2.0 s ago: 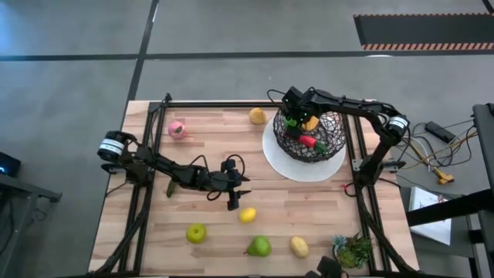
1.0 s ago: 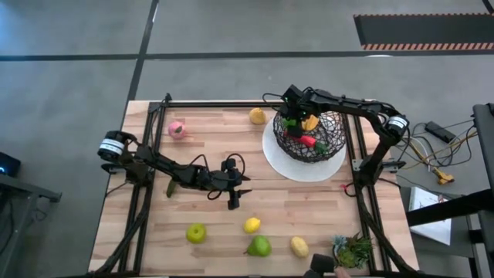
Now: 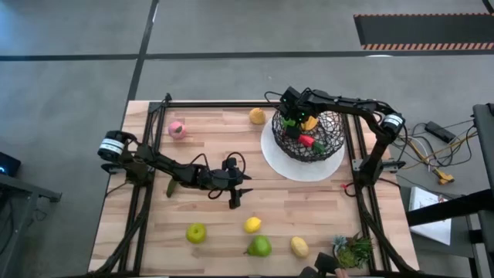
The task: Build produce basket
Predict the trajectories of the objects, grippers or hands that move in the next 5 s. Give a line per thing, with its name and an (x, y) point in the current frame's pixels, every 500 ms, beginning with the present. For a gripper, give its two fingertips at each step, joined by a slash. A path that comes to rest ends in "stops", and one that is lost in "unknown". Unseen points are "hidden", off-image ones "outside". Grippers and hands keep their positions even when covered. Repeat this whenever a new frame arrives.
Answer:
robot's left gripper: (252, 179)/(253, 188) (252, 179)/(253, 188) (263, 146)/(267, 155) (281, 125)/(282, 127) (280, 127)/(280, 127) (281, 126)/(281, 126) (280, 126)/(280, 126) (244, 143)/(244, 143) (232, 149)/(232, 149) stops
robot's right gripper: (290, 127)/(295, 113) (295, 130)/(299, 115) (288, 135)/(289, 120) (285, 133)/(286, 118) (286, 132)/(288, 117) (289, 128)/(292, 113) (293, 127)/(296, 115) (282, 146)/(285, 134) (255, 114)/(262, 104) (255, 106)/(262, 98) (258, 109)/(264, 102)

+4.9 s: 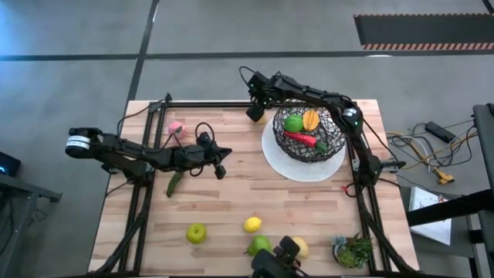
golden yellow pear: (259, 117) (260, 116) (257, 111) (269, 113) (292, 122) (314, 131) (323, 135) stops
robot's left gripper: (232, 150)/(232, 150) (232, 150)/(232, 150) (231, 150)/(232, 150) (231, 150)/(231, 150) (232, 150)/(232, 150) (232, 150)/(232, 150) (232, 151)/(232, 151) (232, 159)/(233, 159) (199, 162)/(199, 162) (168, 174)/(170, 175) (173, 167)/(183, 172)
robot's right gripper: (257, 109)/(264, 102) (259, 107)/(262, 104) (257, 102)/(257, 102) (284, 103)/(284, 103) (314, 120)/(314, 120) (322, 121)/(322, 121) (323, 114)/(325, 113) (310, 113)/(317, 108) (279, 156)/(281, 148) (277, 181)/(279, 174) (280, 193)/(281, 188)

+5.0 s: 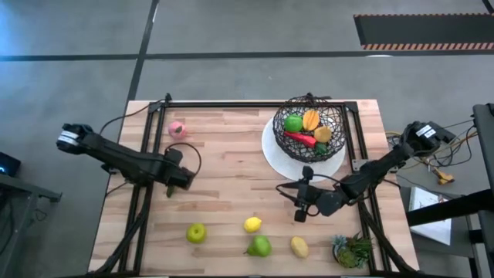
dark green cucumber: (175, 181) (175, 181) (179, 181) (200, 176) (272, 151) (307, 139) (310, 138) (311, 141) (313, 151) stops
robot's left gripper: (173, 167)/(183, 172) (177, 171)/(186, 176) (182, 170)/(190, 174) (200, 170)/(204, 173) (286, 151)/(286, 156) (318, 129)/(320, 134) (316, 127)/(318, 132) (310, 128)/(314, 135) (309, 125)/(312, 134) (283, 134)/(285, 144) (241, 154)/(244, 164)
robot's right gripper: (280, 193)/(281, 188) (281, 194)/(281, 191) (288, 207)/(288, 203) (303, 214)/(303, 211) (321, 208)/(321, 206) (324, 206)/(324, 204) (327, 201)/(327, 199) (327, 200)/(327, 197) (327, 200)/(327, 198) (320, 190)/(320, 188) (304, 209)/(304, 207)

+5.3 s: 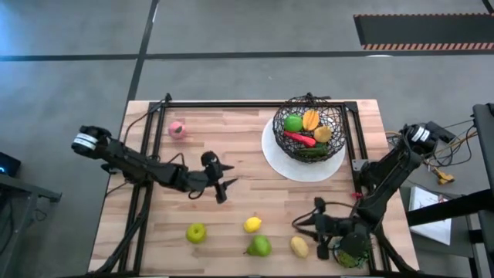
pale yellow potato: (299, 247) (299, 247) hidden hidden hidden (273, 165) (285, 129) (286, 133) (286, 135) (290, 135) (291, 136)
robot's left gripper: (235, 168)/(238, 177) (239, 178)/(242, 187) (241, 184)/(243, 194) (240, 188)/(242, 198) (239, 188)/(241, 198) (241, 183)/(243, 193) (248, 171)/(249, 181) (248, 166)/(249, 176) stops
robot's right gripper: (296, 230)/(296, 226) (295, 251)/(299, 237) (292, 254)/(303, 238) (298, 255)/(306, 243) (270, 229)/(272, 219) (266, 156)/(272, 148) (278, 131)/(285, 126) (279, 135)/(286, 132) (278, 139)/(286, 135) (284, 135)/(292, 131) (286, 135)/(295, 130)

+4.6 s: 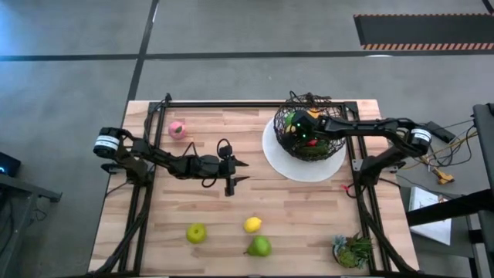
green pear: (259, 246) (259, 246) (259, 246) (259, 246) (259, 246) (259, 246) (259, 246) (260, 246) (267, 230) (280, 189) (292, 148)
robot's left gripper: (249, 166)/(250, 176) (249, 166)/(250, 176) (249, 166)/(250, 176) (248, 165)/(249, 175) (242, 193)/(241, 203) (231, 233)/(228, 245) (244, 252)/(245, 264) (251, 248)/(253, 256) (247, 251)/(247, 252) (264, 215)/(264, 215) (280, 151)/(280, 151)
robot's right gripper: (286, 135)/(294, 131) (286, 136)/(295, 131) (286, 135)/(297, 129) (289, 127)/(301, 118) (281, 177)/(289, 161) (282, 211)/(288, 192) (286, 231)/(291, 210) (301, 246)/(304, 224) (305, 249)/(309, 226) (313, 239)/(317, 218) (316, 223)/(321, 204)

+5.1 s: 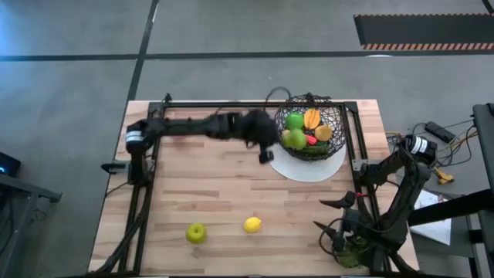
robot's left gripper: (279, 142)/(279, 142) (285, 131)/(285, 131) (285, 136)/(285, 136) (286, 133)/(286, 138) (287, 129)/(286, 135) (264, 128)/(265, 134) (231, 145)/(233, 151) (213, 185)/(214, 191) (172, 212)/(172, 218) (183, 227)/(179, 241) (190, 223)/(187, 237)
robot's right gripper: (315, 221)/(320, 203) (307, 197)/(316, 182) (312, 190)/(320, 174) (310, 192)/(319, 176) (310, 190)/(319, 175) (309, 188)/(318, 174) (306, 181)/(316, 169) (299, 183)/(309, 169) (298, 184)/(308, 170) (294, 189)/(305, 175) (294, 188)/(305, 175)

